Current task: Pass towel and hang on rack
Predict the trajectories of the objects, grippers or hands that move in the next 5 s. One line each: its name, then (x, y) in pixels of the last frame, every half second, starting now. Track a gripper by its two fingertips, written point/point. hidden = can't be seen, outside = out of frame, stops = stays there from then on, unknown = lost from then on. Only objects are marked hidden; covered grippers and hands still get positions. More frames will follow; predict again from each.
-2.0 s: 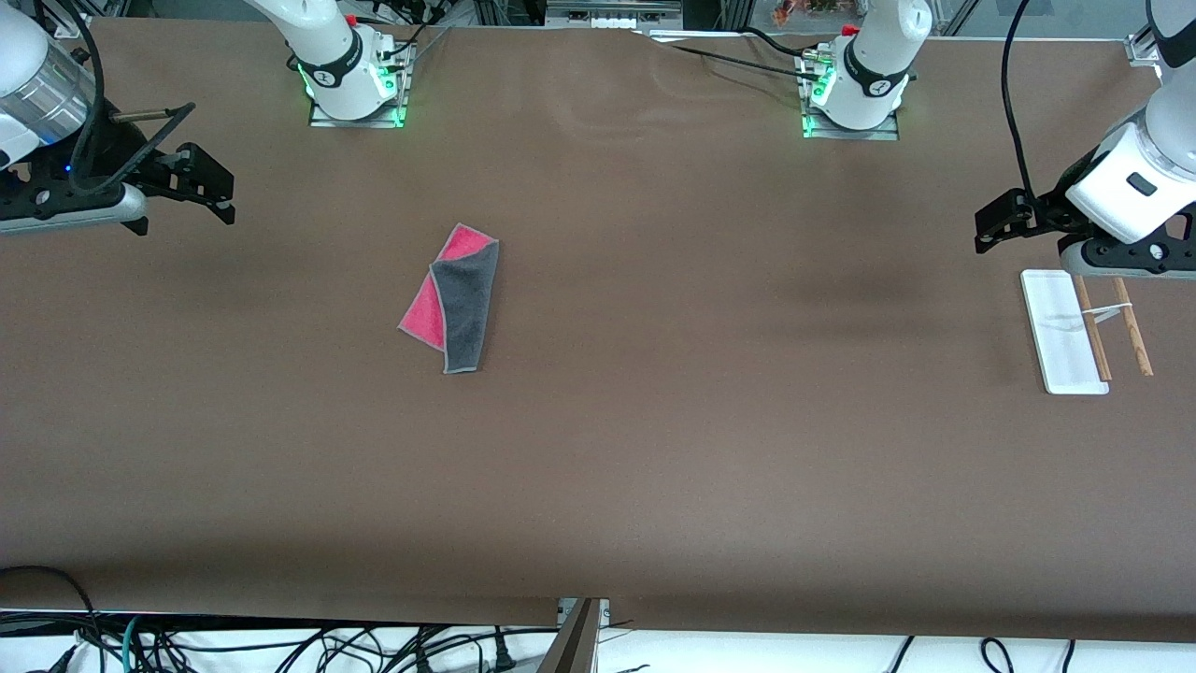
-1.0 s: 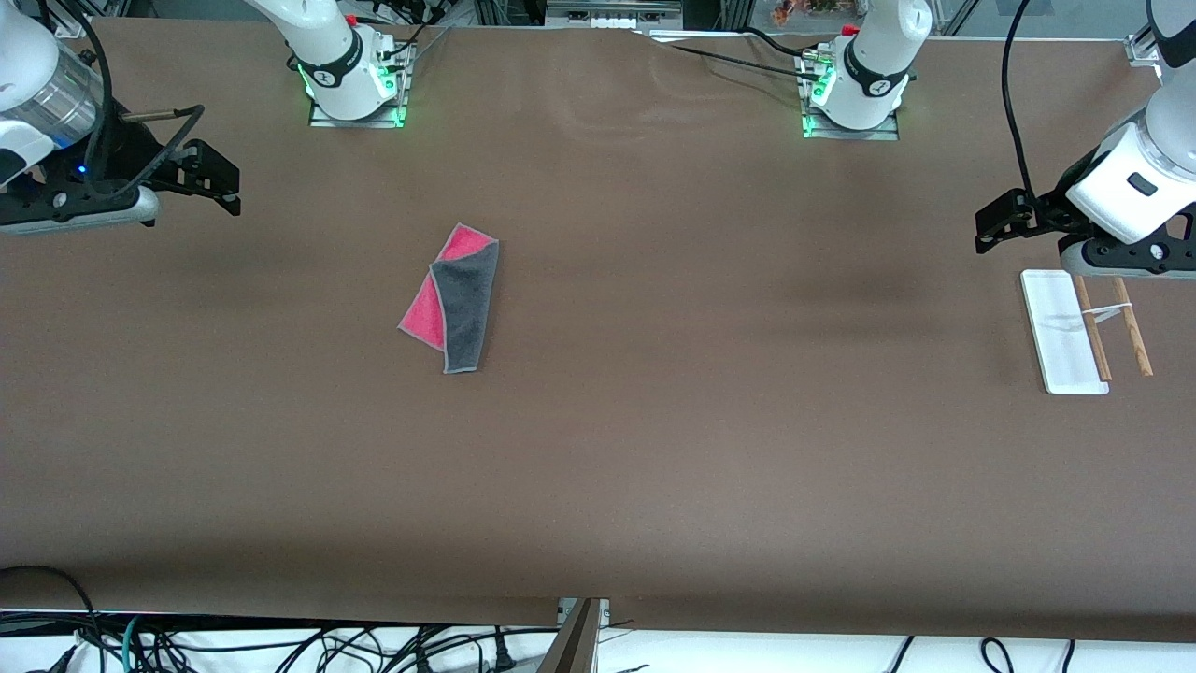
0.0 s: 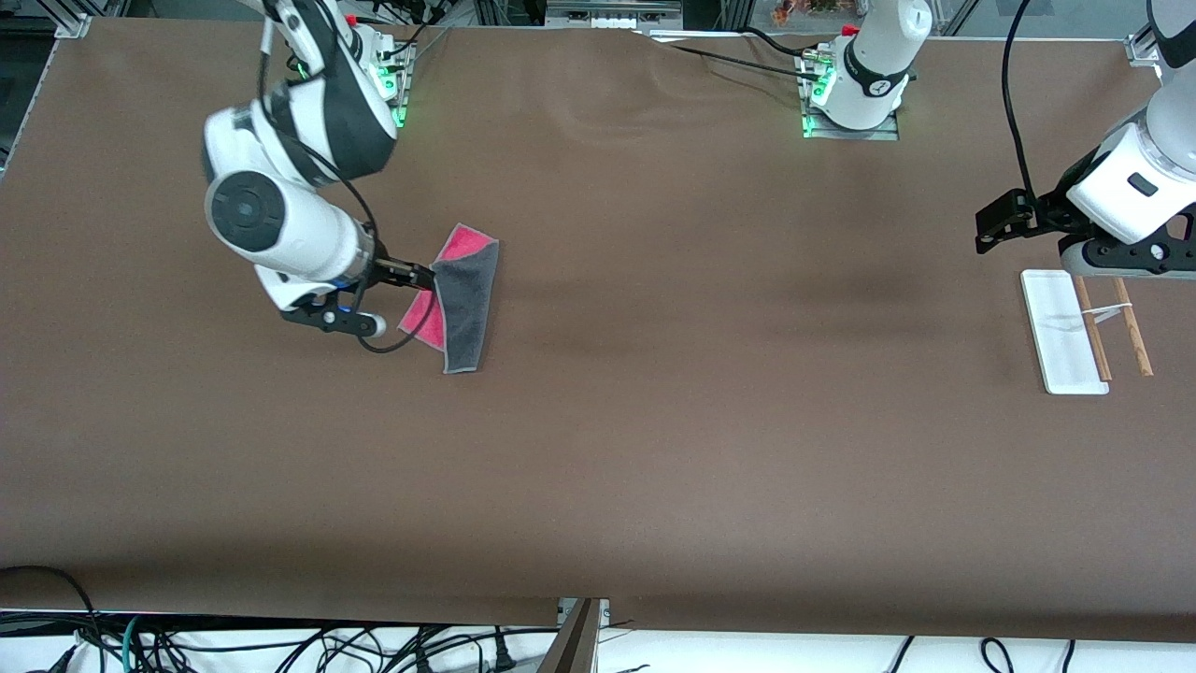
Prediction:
pink and grey towel: (454, 297) (454, 297) (454, 297) (454, 297) (454, 297) (454, 297) (454, 297) (469, 296) (536, 276) (609, 254) (674, 236)
robot's left gripper: (981, 246)/(1057, 249) (981, 246)/(1057, 249) (981, 246)/(1057, 249) (981, 246)/(1057, 249) (981, 246)/(1057, 249) (981, 246)/(1057, 249) (981, 246)/(1057, 249) (981, 246)/(1057, 249) (981, 246)/(1057, 249) (970, 253)/(1044, 256) (905, 260)/(968, 276)
robot's right gripper: (369, 271)/(423, 283) (428, 233)/(472, 257) (426, 220)/(464, 247) (440, 224)/(476, 251) (447, 223)/(479, 247) (454, 229)/(473, 244) (464, 237)/(465, 238) (486, 234)/(486, 235) (551, 197)/(552, 198) (621, 177)/(621, 178) (687, 173)/(687, 174)

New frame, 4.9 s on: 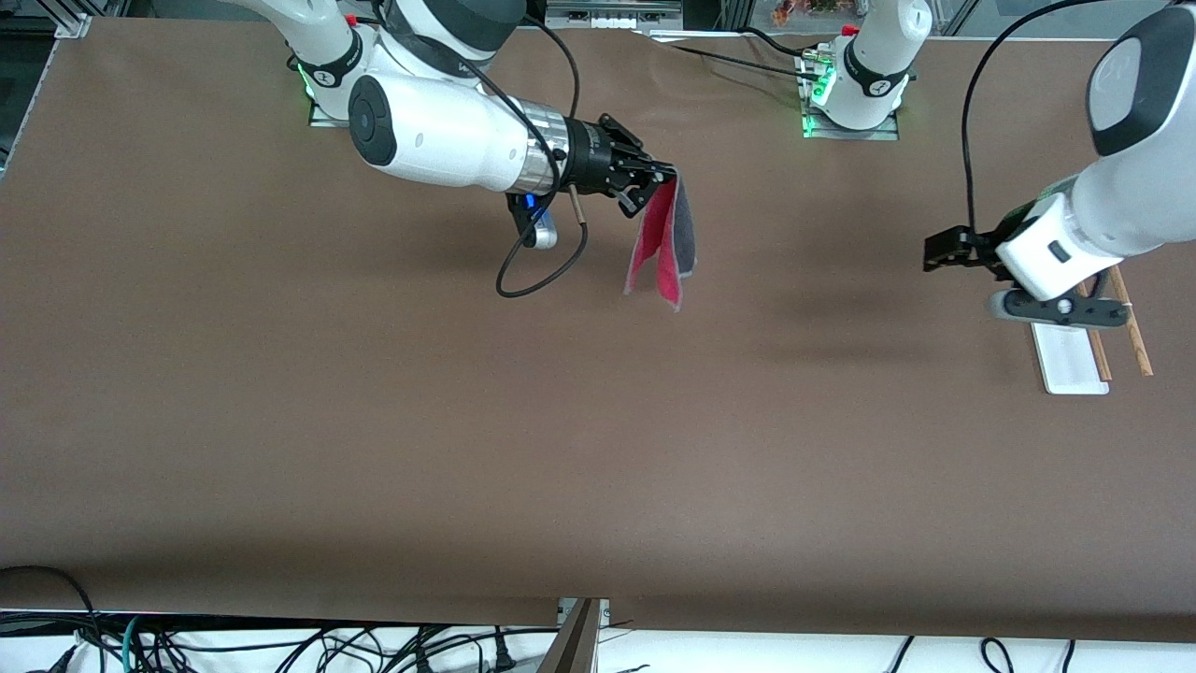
pink and grey towel: (663, 237) (703, 232) (722, 232) (717, 235) (712, 229) (698, 222) (697, 216) (697, 209) (690, 198) stops
robot's left gripper: (928, 264)/(994, 272) (874, 251)/(923, 286) (867, 264)/(912, 297) (864, 285)/(913, 309) (808, 318)/(860, 321) (714, 345)/(757, 339) (682, 283)/(717, 282) (685, 273)/(700, 272) (681, 262)/(696, 262) (682, 256)/(697, 256) (692, 248)/(693, 248)
robot's right gripper: (669, 174)/(669, 175) (731, 168)/(731, 169) (737, 167)/(738, 168) (739, 168)/(739, 170) (731, 164)/(731, 166) (716, 155)/(717, 156) (711, 154)/(712, 155) (715, 144)/(716, 145) (707, 137)/(708, 138) stops

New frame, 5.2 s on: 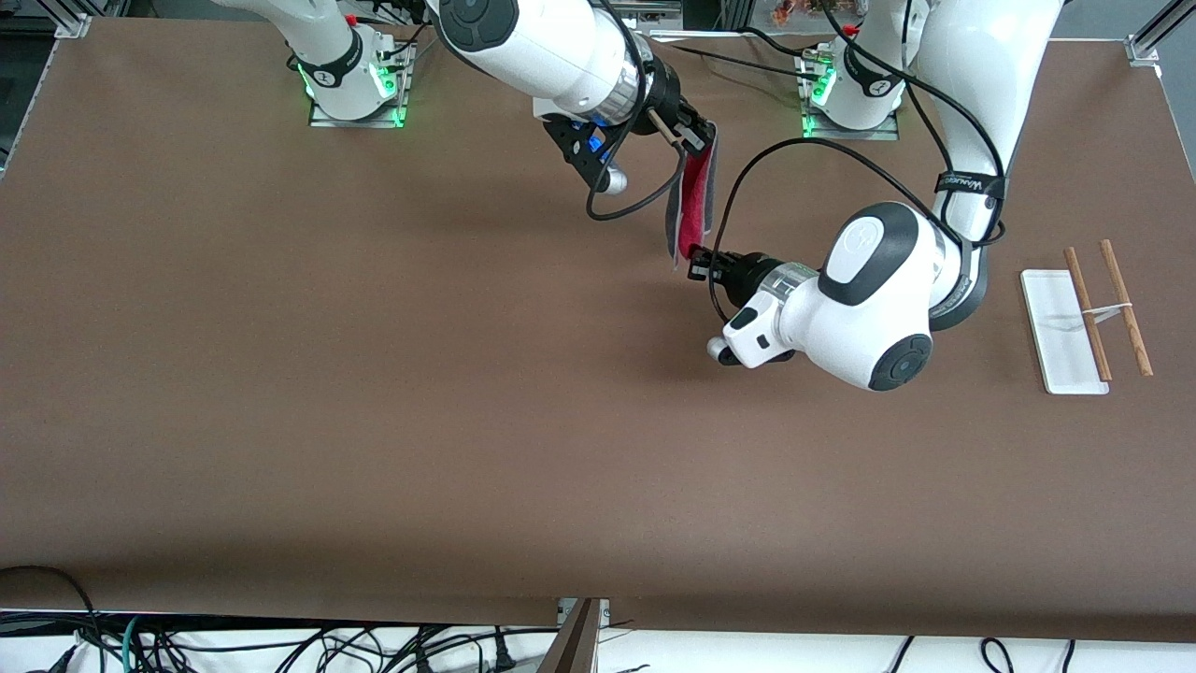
pink and grey towel: (691, 196) (740, 308) (802, 315) (887, 292) (984, 322) (1082, 352) (1116, 326) (1115, 316) (1109, 316) (1095, 316) (1095, 316)
robot's left gripper: (693, 249)/(694, 249) (734, 268)/(735, 268) (829, 277)/(830, 277) (988, 293)/(989, 294) (1117, 301)/(1118, 302) (1175, 314)/(1176, 314) outside outside outside outside outside
robot's right gripper: (707, 131)/(708, 132) (694, 132)/(709, 148) (638, 147)/(677, 195) (492, 186)/(545, 217) (292, 217)/(356, 226) (155, 211)/(229, 207) (139, 219)/(215, 215) (148, 231)/(223, 228) (139, 235)/(217, 234) stops

